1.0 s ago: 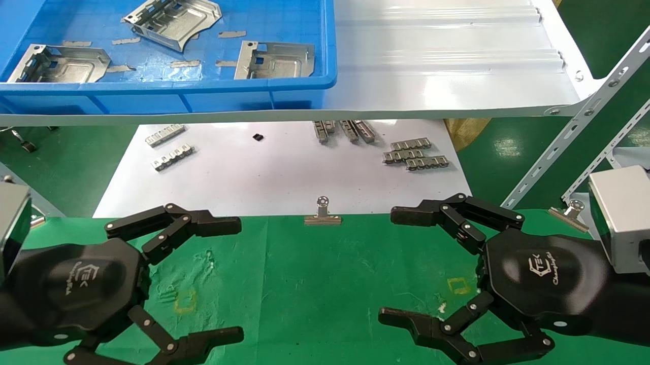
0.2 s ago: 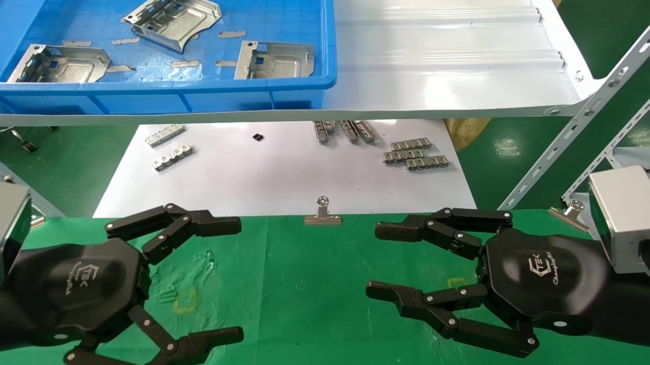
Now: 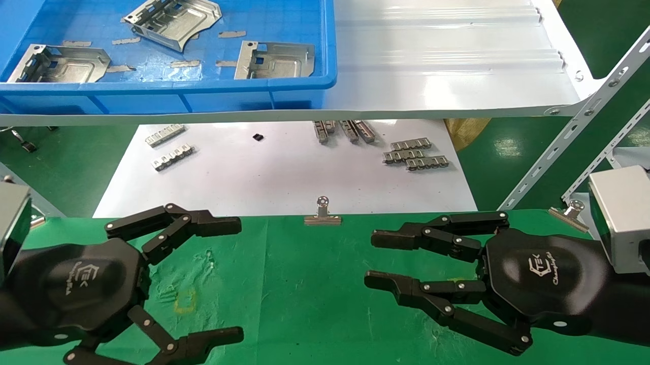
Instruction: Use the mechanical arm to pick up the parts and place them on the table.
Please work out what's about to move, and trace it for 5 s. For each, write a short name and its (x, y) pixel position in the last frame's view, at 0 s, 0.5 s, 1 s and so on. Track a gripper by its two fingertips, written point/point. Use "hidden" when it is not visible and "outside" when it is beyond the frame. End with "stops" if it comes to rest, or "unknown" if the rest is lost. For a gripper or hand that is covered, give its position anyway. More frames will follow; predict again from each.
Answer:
stamped metal bracket: (174, 20) (174, 20) (174, 20) (174, 20) (175, 19) (180, 22) (197, 31) (214, 40) (190, 196) (177, 278) (178, 291)
robot's left gripper: (230, 326)/(229, 235) (258, 119)/(237, 58) outside (183, 0)/outside (165, 6)/outside (156, 5)/outside outside outside (194, 131)/(193, 121) (184, 244)/(185, 236) (185, 272)/(186, 265)
robot's right gripper: (370, 285)/(375, 236) (368, 265)/(369, 252) (368, 261)/(369, 256) (368, 261)/(369, 256) (368, 261)/(369, 256) (368, 262)/(369, 255) (368, 274)/(371, 244) (375, 298)/(381, 226) (382, 314)/(389, 217) stops

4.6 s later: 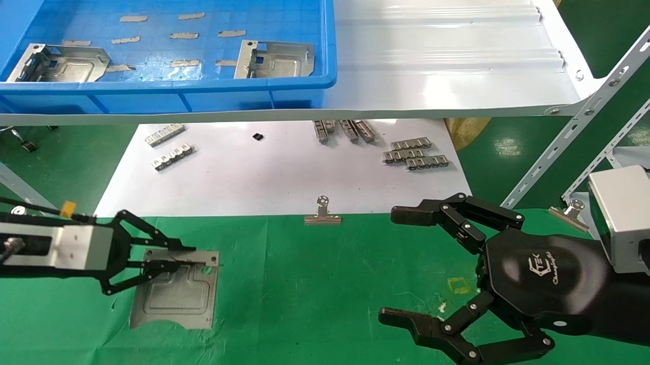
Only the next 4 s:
robot's left gripper: (184, 254)/(185, 247) (184, 272)/(186, 266) (186, 265)/(187, 253) (184, 268)/(183, 240) (201, 269)/(197, 225) (219, 267)/(211, 214) (228, 275)/(220, 213) (230, 314)/(227, 231) (229, 340)/(230, 245)

